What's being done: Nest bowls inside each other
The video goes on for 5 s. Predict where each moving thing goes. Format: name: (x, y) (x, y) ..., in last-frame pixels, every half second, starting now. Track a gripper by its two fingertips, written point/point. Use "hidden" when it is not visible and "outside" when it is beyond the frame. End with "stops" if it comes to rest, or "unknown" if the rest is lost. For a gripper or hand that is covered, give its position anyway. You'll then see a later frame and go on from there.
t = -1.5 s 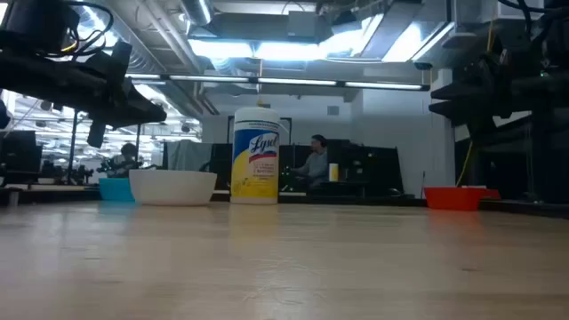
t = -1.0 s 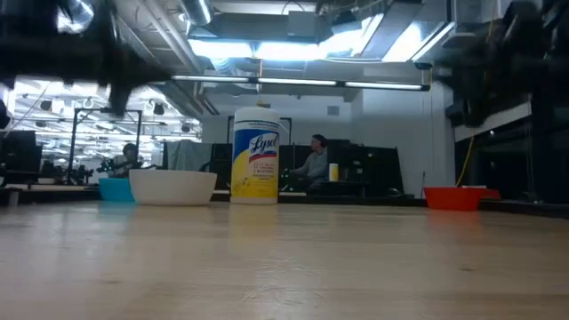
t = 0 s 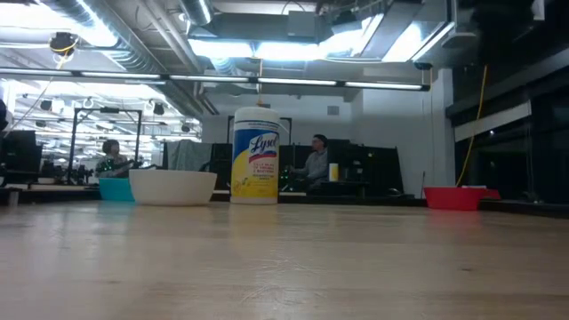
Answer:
red bowl: (453, 198) (453, 198) (453, 198) (453, 198) (453, 198) (453, 198) (453, 198) (453, 198) (453, 198) (408, 155) (350, 100)
robot's right gripper: (480, 68)/(483, 67) (452, 124)/(455, 125) (444, 163)/(449, 163) (438, 154)/(444, 154) (418, 160)/(425, 162) (438, 174)/(445, 175) (438, 186)/(445, 187) (429, 174)/(436, 175) (439, 190)/(446, 191) (430, 192)/(431, 192) (380, 153)/(381, 153)

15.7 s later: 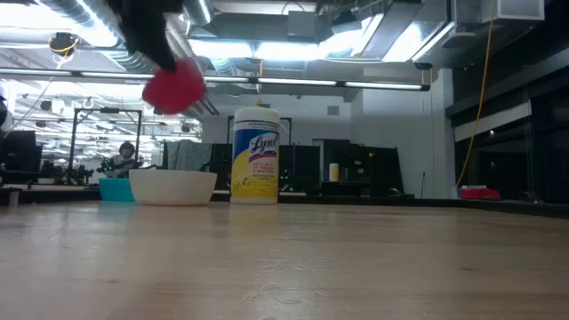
red bowl: (174, 86) (177, 149) hidden hidden hidden hidden hidden hidden hidden hidden hidden
teal bowl: (124, 189) (124, 189) (124, 189) (124, 189) (124, 189) (124, 189) (125, 184) (127, 188) (126, 189) (125, 177) (143, 140)
robot's left gripper: (174, 74)/(174, 74) (176, 141)/(176, 141) (189, 157)/(189, 157) (172, 136)/(176, 135) (122, 144)/(124, 143) (116, 167)/(119, 166) (129, 181)/(131, 181) (131, 175)/(134, 177) (129, 179)/(131, 180) (126, 186)/(126, 186) (150, 122)/(150, 122)

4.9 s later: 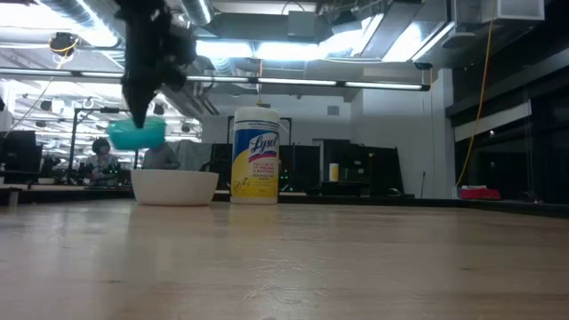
teal bowl: (137, 133) (165, 164) hidden hidden hidden hidden hidden hidden hidden hidden hidden
purple bowl: hidden hidden hidden hidden hidden hidden hidden hidden hidden (152, 116) (175, 144)
robot's left gripper: (139, 127)/(139, 127) (174, 161)/(174, 161) (176, 148)/(177, 147) (83, 42)/(81, 28) outside outside outside outside outside (135, 125)/(135, 125) (159, 158)/(159, 158)

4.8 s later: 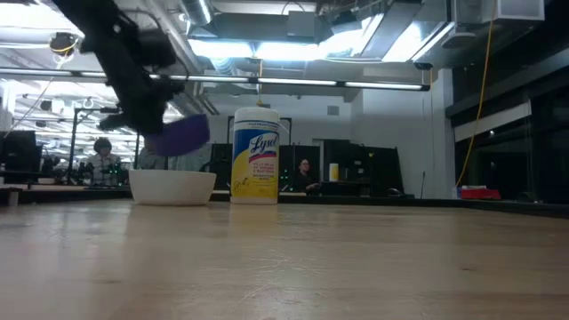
purple bowl: (175, 137) (174, 154) (178, 159) (174, 167) (173, 171) (173, 175) stops
robot's left gripper: (162, 147)/(162, 146) (160, 157)/(161, 157) (167, 151)/(171, 149) (162, 151)/(164, 151) (172, 154)/(172, 154) (218, 122)/(218, 122) (228, 4)/(227, 1) outside outside outside outside

